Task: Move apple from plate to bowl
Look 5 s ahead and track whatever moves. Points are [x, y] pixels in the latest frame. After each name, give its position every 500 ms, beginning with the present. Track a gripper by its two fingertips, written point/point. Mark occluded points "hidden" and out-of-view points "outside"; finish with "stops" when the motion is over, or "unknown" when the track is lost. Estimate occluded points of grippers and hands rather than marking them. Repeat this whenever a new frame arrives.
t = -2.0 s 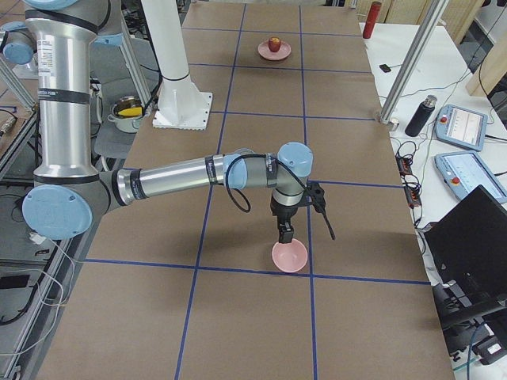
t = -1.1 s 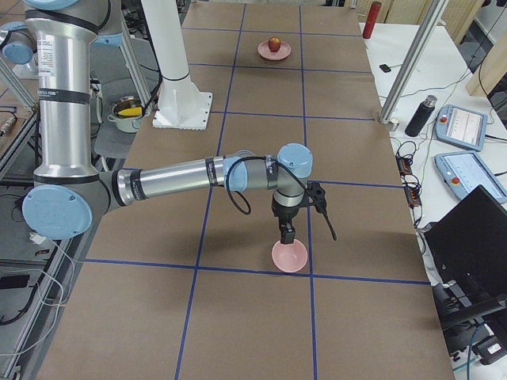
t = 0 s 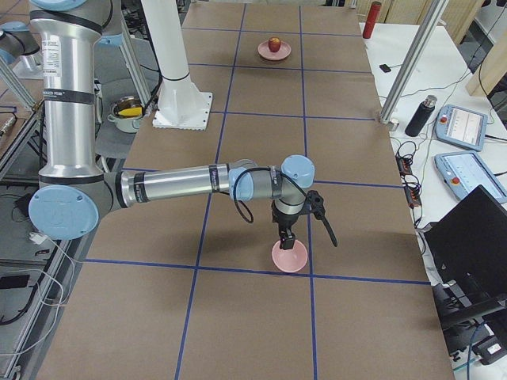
pink bowl: [290, 256] [290, 256] [290, 256] [290, 256] [290, 255] [291, 243] [293, 231] [296, 170] [295, 130] [290, 112] [287, 101]
robot's right gripper: [276, 222]/[283, 246] [284, 240]/[290, 264] [291, 248]/[294, 273] [289, 251]/[291, 276] [284, 256]/[287, 280] [283, 265]/[284, 276] [293, 252]/[294, 253] [300, 186]/[300, 187] [295, 128]/[296, 128] [291, 114]/[291, 115] [287, 110]/[287, 111]

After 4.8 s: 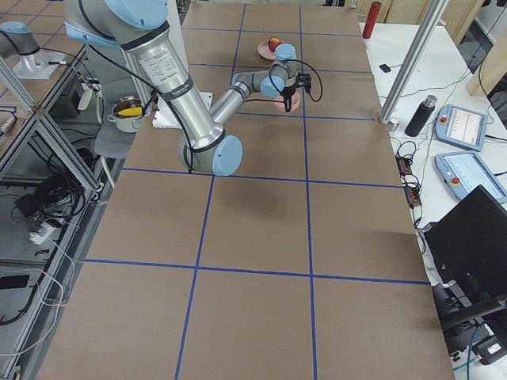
pink bowl: [288, 101] [285, 103] [283, 105] [283, 108] [283, 112] hidden hidden hidden hidden hidden [283, 112]
robot's left gripper: outside outside outside [284, 3]/[285, 9] [282, 21]/[283, 28] [278, 30]/[279, 38] [276, 35]/[276, 42] [276, 37]/[275, 45] [275, 40]/[274, 47] [273, 40]/[273, 46] [276, 41]/[278, 47]
robot's right gripper: [288, 111]/[288, 112] [286, 109]/[286, 110] [283, 111]/[283, 111] [280, 118]/[280, 119] [280, 111]/[279, 122] [282, 115]/[280, 131] [283, 137]/[282, 154] [282, 154]/[283, 171] [284, 161]/[285, 180] [287, 165]/[288, 186] [285, 190]/[290, 213]

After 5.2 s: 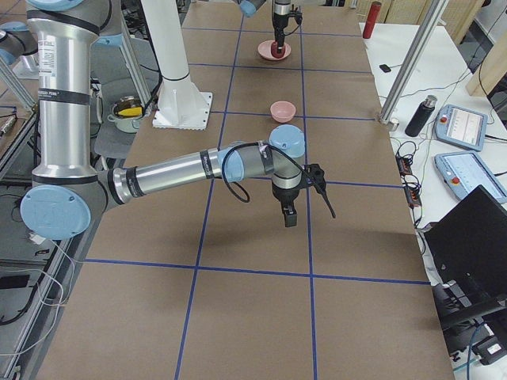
red apple: [277, 50] [280, 74] [284, 97] [283, 104] [283, 111] stops
robot's left gripper: [277, 49]/[279, 55] [279, 73]/[282, 82] [283, 95]/[285, 105] [283, 104]/[286, 114] [282, 102]/[285, 114] [276, 74]/[277, 84] [282, 28]/[279, 36] outside/[280, 5] outside/[281, 1] outside outside
robot's right gripper: [281, 203]/[288, 227] [277, 216]/[285, 240] [278, 215]/[286, 240] [278, 214]/[286, 239] [279, 214]/[286, 239] [279, 215]/[287, 240] [280, 217]/[287, 242] [283, 215]/[290, 239] [283, 214]/[290, 238] [283, 214]/[290, 239] [282, 217]/[289, 242]

